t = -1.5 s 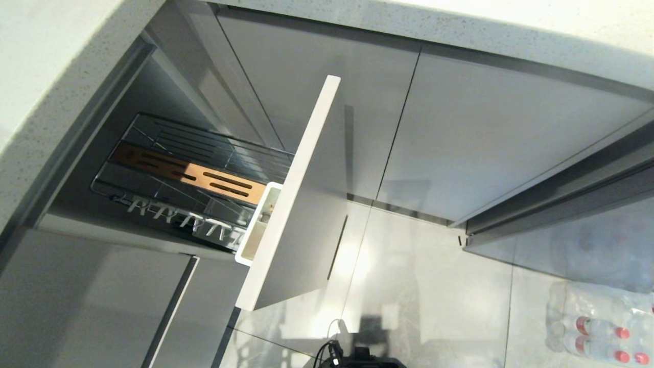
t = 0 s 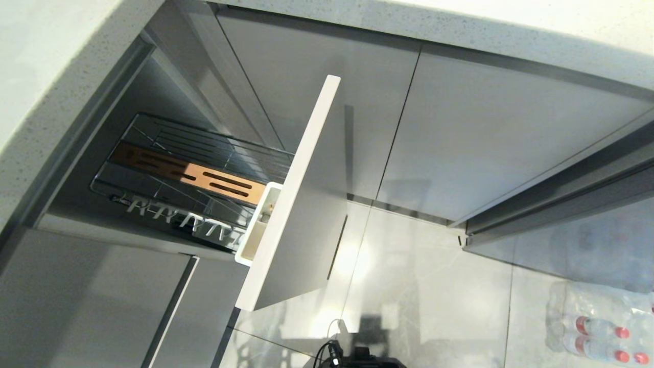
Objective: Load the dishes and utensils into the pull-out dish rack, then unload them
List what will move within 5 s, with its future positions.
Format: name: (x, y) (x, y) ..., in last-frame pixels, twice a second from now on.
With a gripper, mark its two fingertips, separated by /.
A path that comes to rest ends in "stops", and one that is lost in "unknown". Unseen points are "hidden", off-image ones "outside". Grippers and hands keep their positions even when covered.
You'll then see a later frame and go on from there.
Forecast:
pull-out dish rack with grey front panel: (250, 194) (250, 194) (250, 194) (250, 194) (250, 194) (250, 194) (250, 194) (251, 194) (253, 195) (262, 197) (266, 198)
wooden chopstick: (269, 218) (269, 218) (269, 218) (269, 218) (269, 218) (269, 218) (269, 218) (269, 218) (271, 218) (280, 221) (284, 222)
wooden chopstick: (271, 214) (271, 214) (271, 214) (271, 214) (271, 214) (271, 214) (271, 214) (271, 214) (273, 214) (282, 217) (286, 218)
robot's left gripper: outside outside outside (109, 126)/(110, 125) (176, 200)/(178, 199) (231, 231)/(232, 230) (237, 255)/(250, 249) (227, 276)/(272, 259) (224, 292)/(282, 272) (229, 301)/(290, 279) (232, 304)/(294, 282)

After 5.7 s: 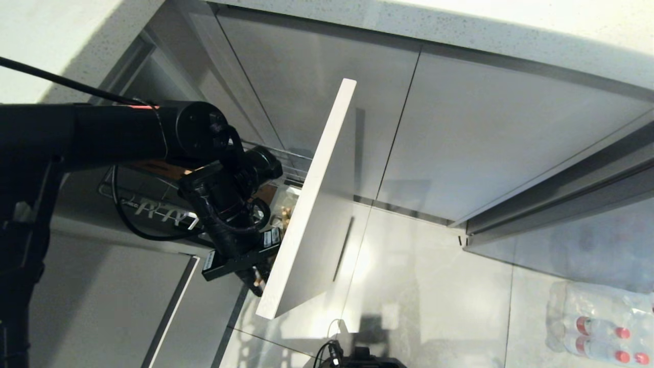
wooden chopstick: (275, 251) hidden hidden hidden (249, 219) (246, 245) (241, 261) (238, 259) (245, 281) (252, 303) (257, 313)
wooden chopstick: (285, 223) hidden hidden hidden (276, 227) (275, 228) (269, 228) (261, 227) stops
wooden chopstick: (287, 219) hidden hidden hidden (278, 226) (279, 224) (275, 222) (266, 221) stops
robot's left gripper: (262, 293)/(272, 289) (267, 291)/(270, 290) (268, 272)/(271, 271) (259, 238)/(262, 236) (243, 218)/(246, 216) (219, 199)/(222, 197) (189, 159)/(190, 157) (192, 187)/(193, 186) (203, 223)/(205, 222) (203, 241)/(226, 230) (200, 243)/(248, 219)

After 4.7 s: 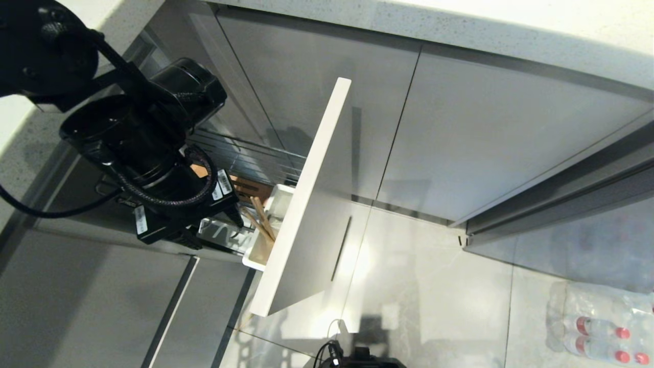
wooden chopstick: (261, 227) (261, 227) (263, 227) (266, 226) (267, 225) (267, 225) (266, 224) (263, 222) (258, 216) (249, 210) (238, 207)
robot's left gripper: (199, 242)/(238, 224) (201, 246)/(253, 219) (207, 246)/(261, 216) (206, 246)/(261, 215) (228, 251)/(280, 216) (236, 248)/(284, 212) (246, 240)/(272, 220) (257, 230)/(261, 227) (252, 217)/(256, 214) (239, 207)/(243, 204) (222, 202)/(227, 199)

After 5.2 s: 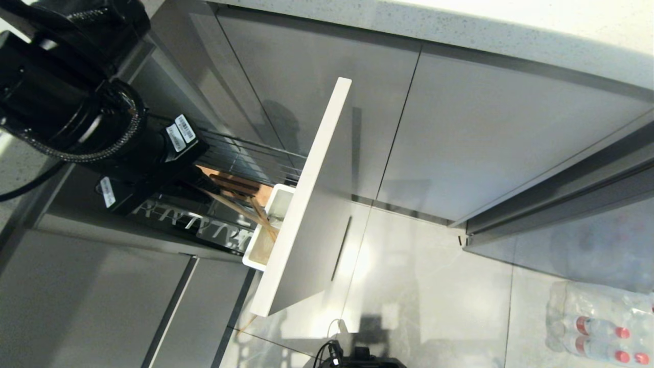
wooden chopstick: (234, 205) (227, 194) (225, 185) (184, 123) (107, 15) hidden hidden hidden hidden hidden hidden
robot's left gripper: (209, 194)/(214, 190) (192, 175)/(197, 170) (181, 164)/(186, 159) (131, 104)/(135, 97) outside outside stops

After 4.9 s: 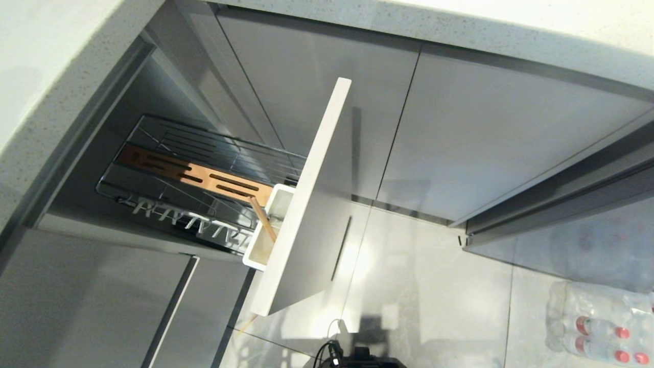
pull-out dish rack with grey front panel: (262, 197) (262, 197) (262, 197) (262, 197) (262, 197) (262, 197) (262, 197) (262, 197) (262, 197) (251, 194) (234, 188)
robot's left gripper: outside outside outside outside outside outside (80, 2)/outside (288, 151)/(289, 151) (336, 205)/(338, 204) (327, 203)/(328, 203) (297, 186)/(299, 186)

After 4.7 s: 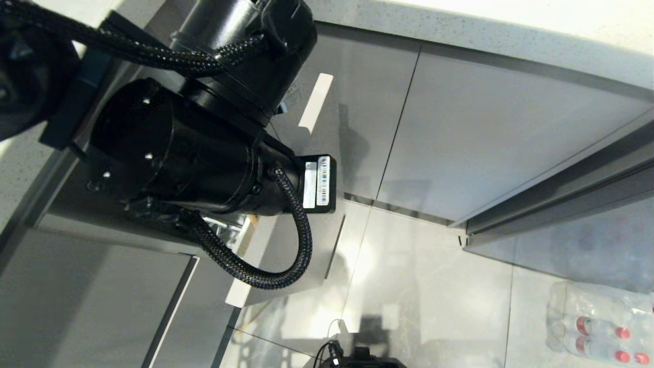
pull-out dish rack with grey front panel: (244, 192) (225, 185) (205, 178) (183, 170) (169, 165) (161, 162) (145, 158) stops
robot's left gripper: (312, 193)/(313, 193) (284, 177)/(286, 177) (256, 166)/(257, 166) (221, 151)/(222, 151) (192, 138)/(194, 138) (168, 141)/(169, 141) (144, 134)/(145, 134) (184, 134)/(186, 134) (118, 71)/(120, 70) outside outside

